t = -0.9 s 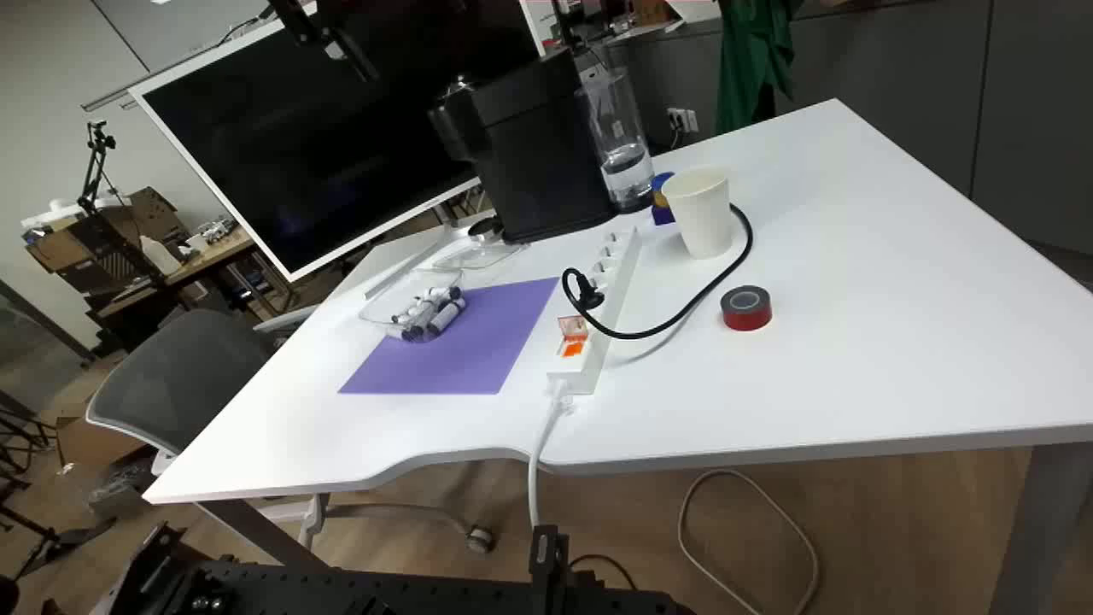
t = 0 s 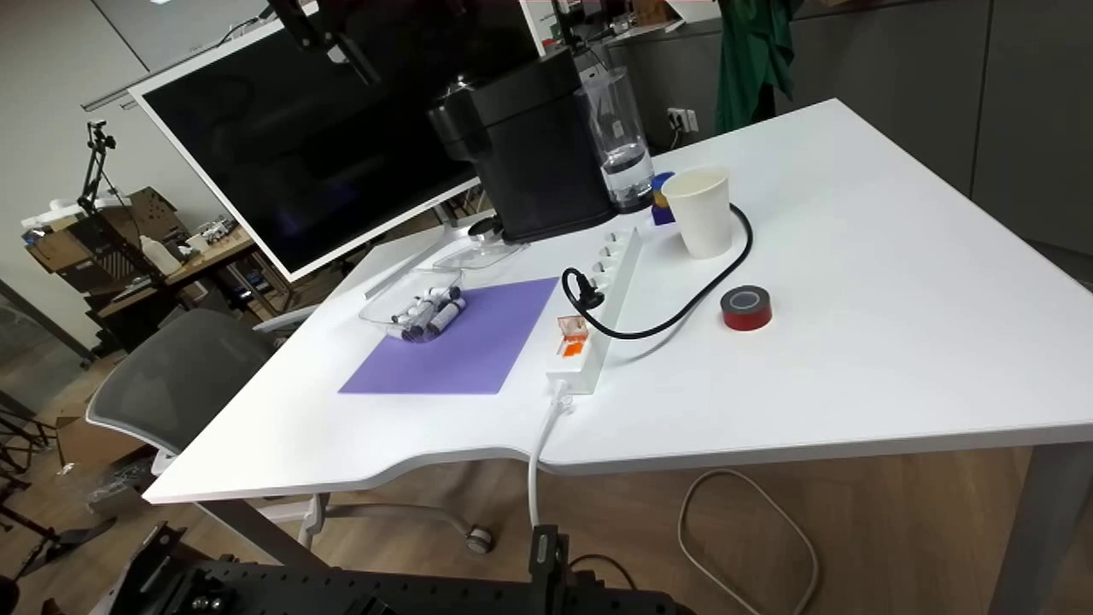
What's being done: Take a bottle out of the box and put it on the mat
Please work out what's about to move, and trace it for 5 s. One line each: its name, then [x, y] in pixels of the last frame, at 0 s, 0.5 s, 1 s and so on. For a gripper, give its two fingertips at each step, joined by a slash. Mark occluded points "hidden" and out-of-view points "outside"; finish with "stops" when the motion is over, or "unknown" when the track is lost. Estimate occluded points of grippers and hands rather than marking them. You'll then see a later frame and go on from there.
gripper: [459, 13]/[382, 78] [449, 143]/[392, 188] [430, 254]/[381, 282] [427, 282]/[381, 303] [425, 279]/[383, 297] [432, 286]/[398, 296] [436, 297]/[404, 302] [433, 302]/[413, 305] [438, 291]/[434, 292] [448, 259]/[448, 259] [437, 269]/[429, 271]

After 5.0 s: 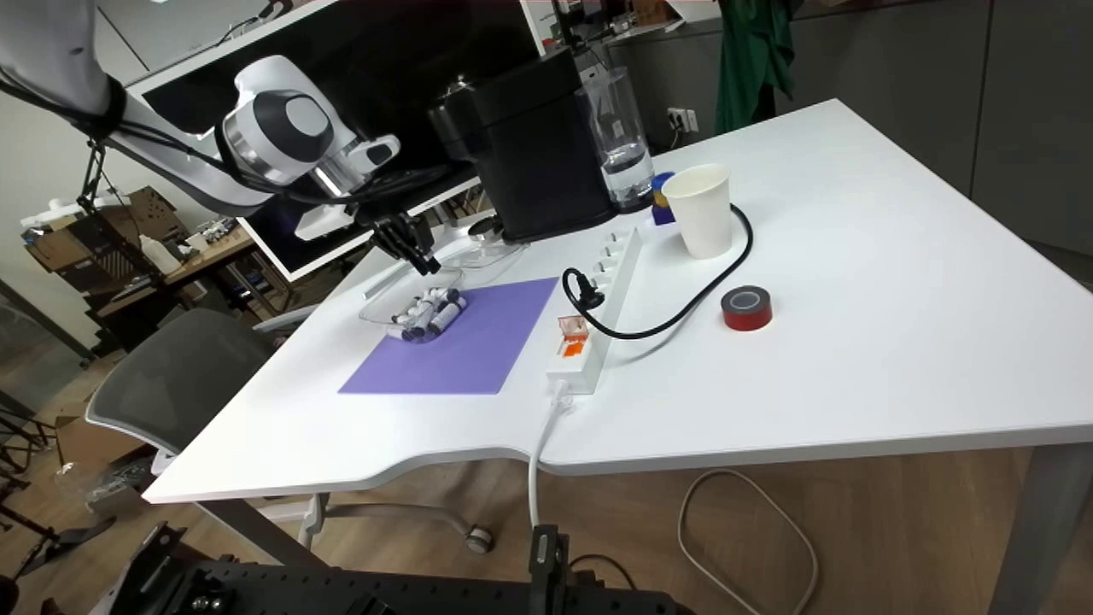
small white bottle with dark cap: [415, 313] [415, 313] [415, 313] [415, 313] [414, 313] [413, 314] [427, 303] [444, 289] [461, 275] [474, 314] [488, 325]
gripper: [437, 269]/[429, 271] [423, 284]/[397, 289] [428, 299]/[395, 305] [423, 309]/[388, 313] [426, 310]/[389, 314] [430, 321]/[405, 324] [426, 309]/[416, 310] [442, 256]/[432, 260] [470, 278]/[461, 281] [479, 317]/[469, 318] [489, 311]/[466, 314]

